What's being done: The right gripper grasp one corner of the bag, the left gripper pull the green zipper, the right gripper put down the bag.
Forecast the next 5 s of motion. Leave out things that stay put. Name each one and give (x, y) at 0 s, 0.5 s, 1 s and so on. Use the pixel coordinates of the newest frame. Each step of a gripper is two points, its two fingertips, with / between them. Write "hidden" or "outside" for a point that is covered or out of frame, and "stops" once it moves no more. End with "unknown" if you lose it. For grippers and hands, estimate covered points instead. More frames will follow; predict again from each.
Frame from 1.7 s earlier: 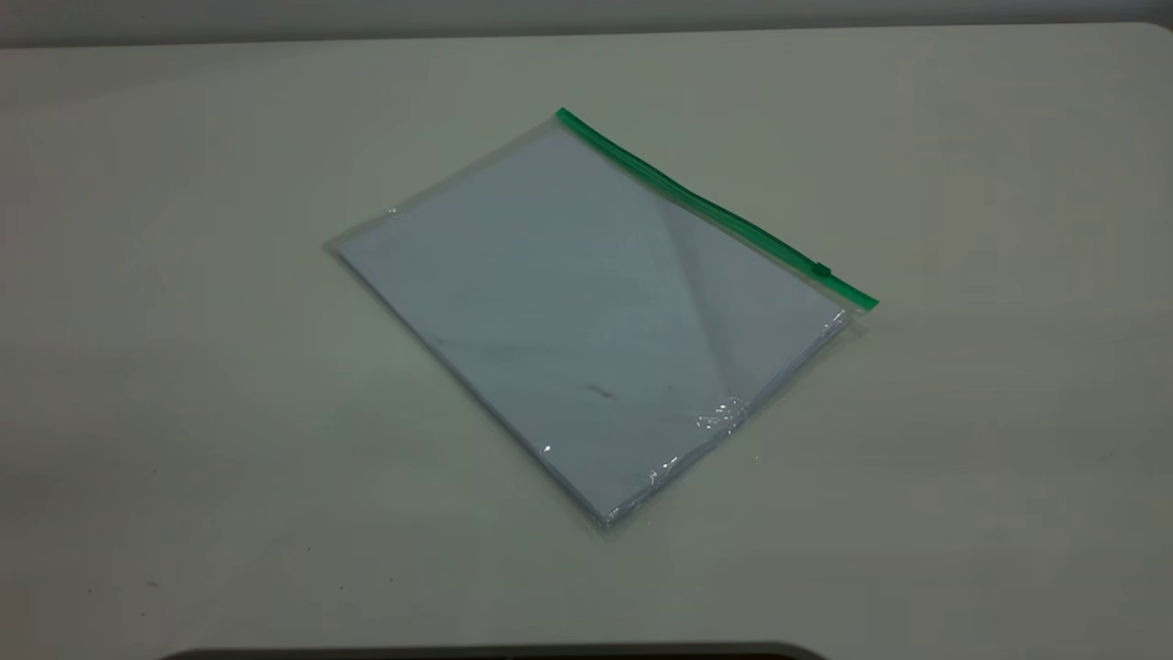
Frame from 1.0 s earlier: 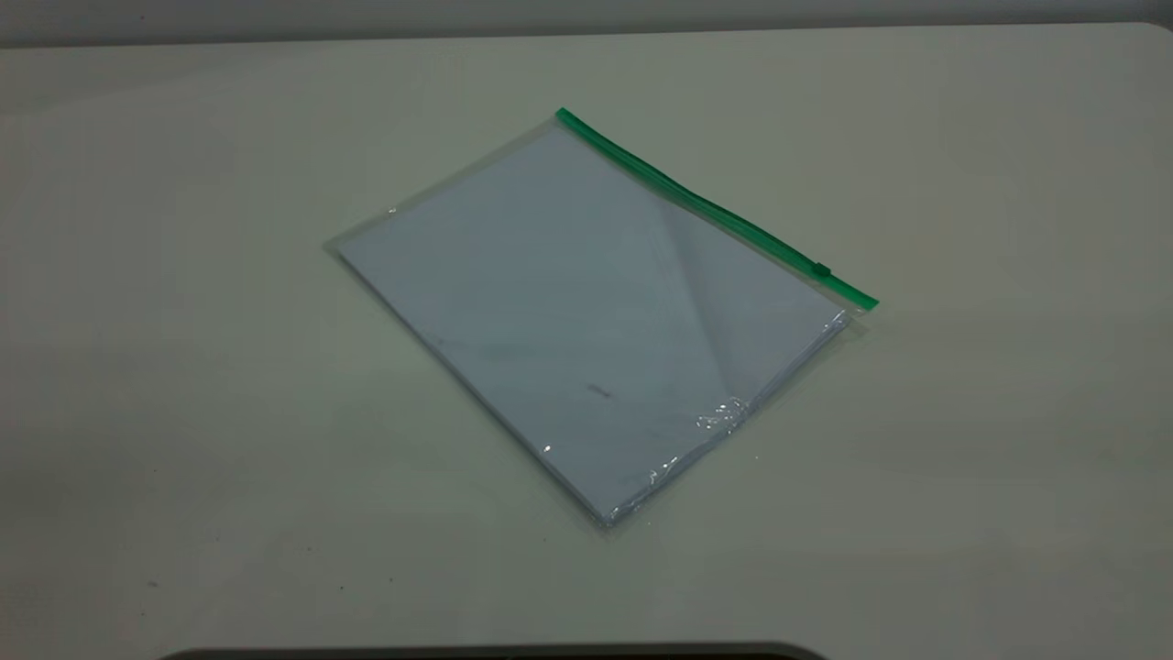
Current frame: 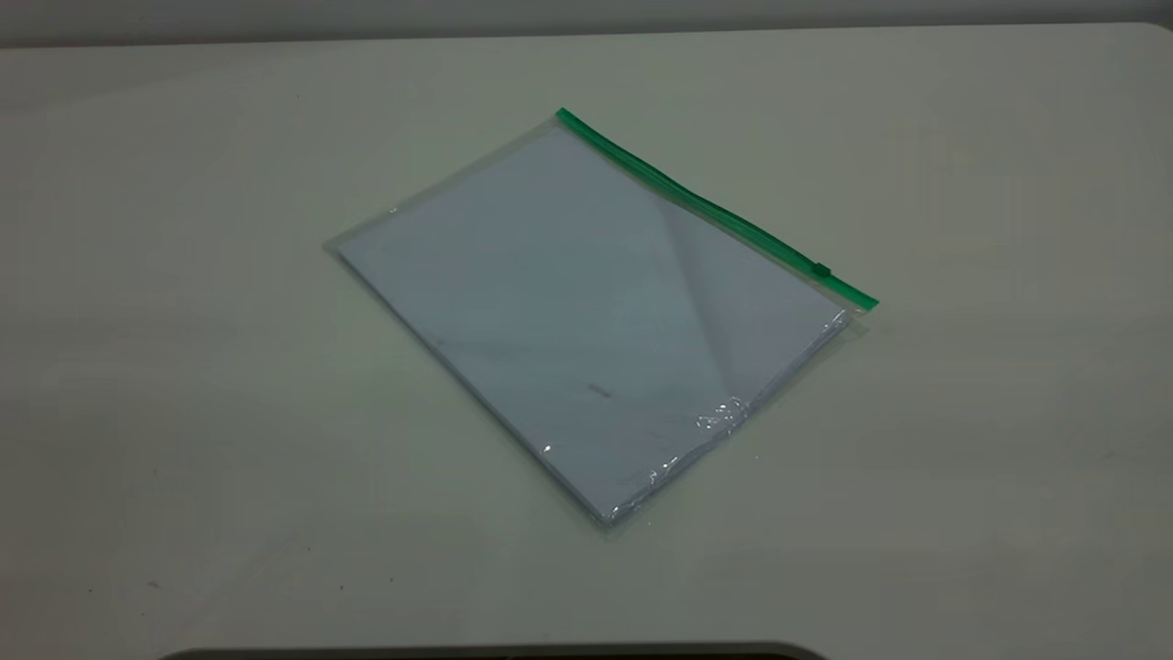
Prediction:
robot's right gripper: outside outside outside (1137, 153)/outside (902, 271)/(971, 271) (827, 307)/(884, 315) (844, 278)/(887, 304) (829, 307)/(869, 333) (800, 317)/(835, 345) (770, 315)/(800, 334) (776, 301)/(778, 302)

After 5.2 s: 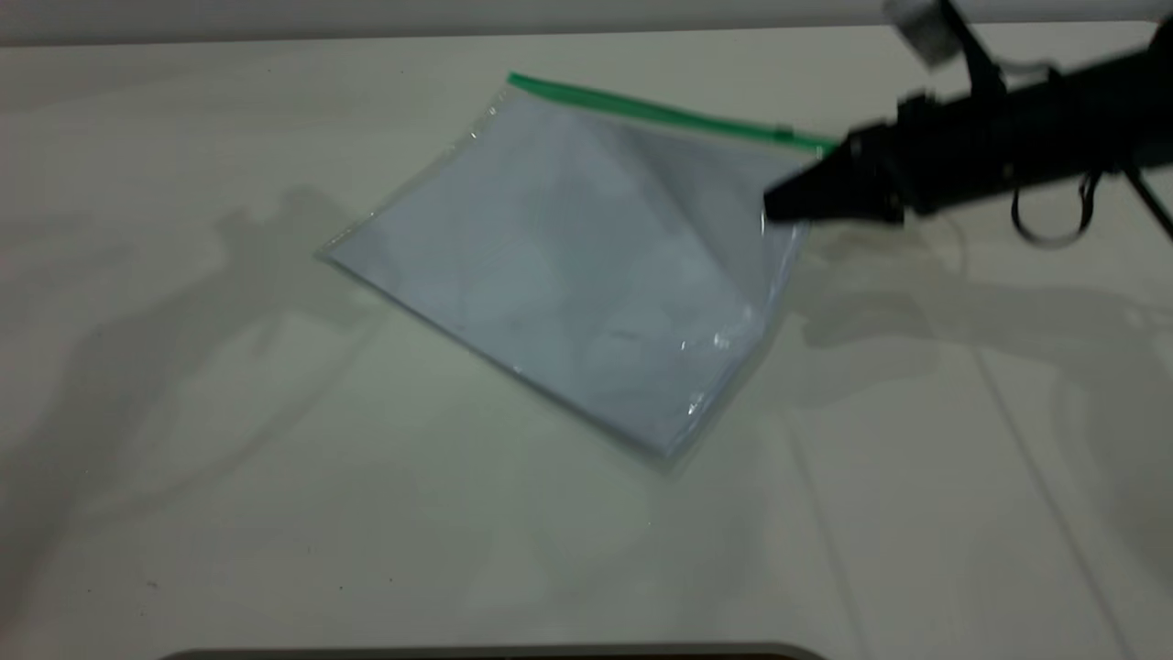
clear document bag with green zipper: (590, 253) (604, 214) (602, 238) (603, 241) (595, 251) (577, 266) (572, 269) (549, 275) (543, 275) (543, 272) (569, 261)
robot's left gripper: outside outside (547, 15)/(557, 68) (641, 44)/(636, 93) (693, 104)/(682, 156) (707, 94)/(702, 146) (707, 93)/(702, 145) (707, 93)/(702, 145) (703, 96)/(700, 133) (701, 111)/(701, 117) (695, 101)/(695, 107)
robot's right gripper: (772, 219)/(774, 220) (762, 137)/(764, 137) (754, 177)/(756, 176) (762, 179)/(764, 177) (759, 190)/(760, 187) (732, 206)/(734, 204) (736, 202)/(737, 200) (713, 203)/(715, 200) (708, 194)/(710, 192) (707, 187)/(709, 184) (747, 157)/(749, 155)

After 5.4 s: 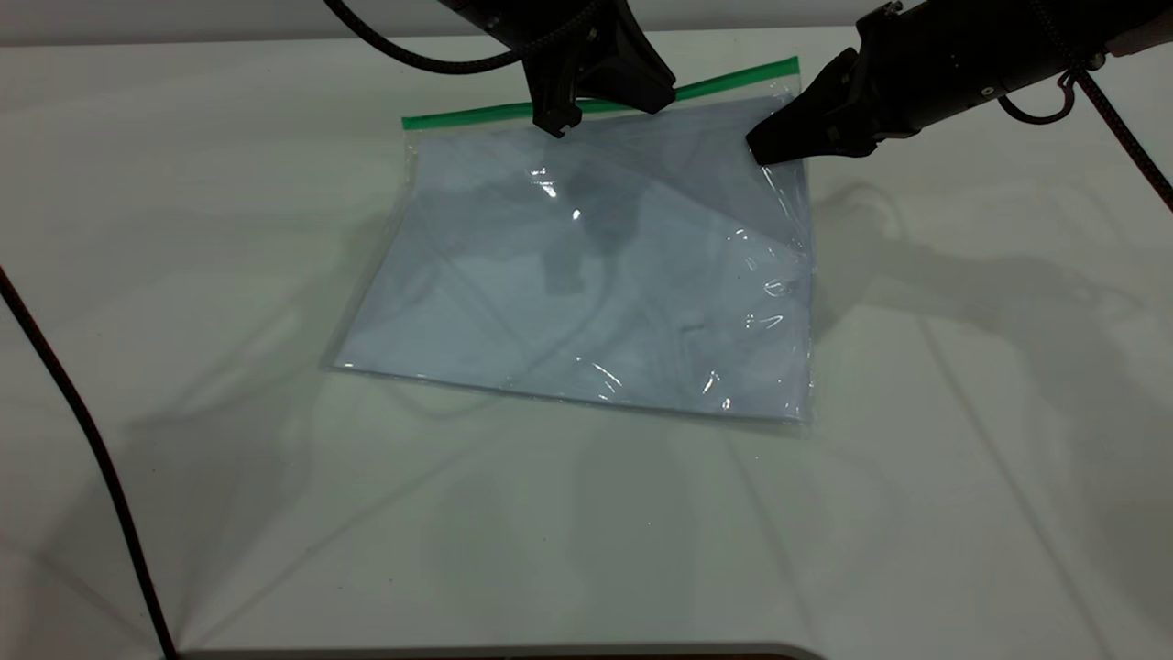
clear document bag with green zipper: (598, 249) (606, 234) (607, 233) (619, 248) (655, 239) (657, 259) stops
robot's left gripper: (661, 92)/(661, 98) (570, 80)/(571, 85) (447, 83)/(448, 87) (371, 128)/(371, 131) (347, 129)/(354, 146) (325, 64)/(355, 82) outside outside outside outside outside
robot's right gripper: (759, 147)/(761, 145) (777, 129)/(778, 128) (784, 123)/(786, 122) (791, 127)/(793, 126) (814, 128)/(817, 128) (816, 134)/(857, 131) outside outside outside outside outside

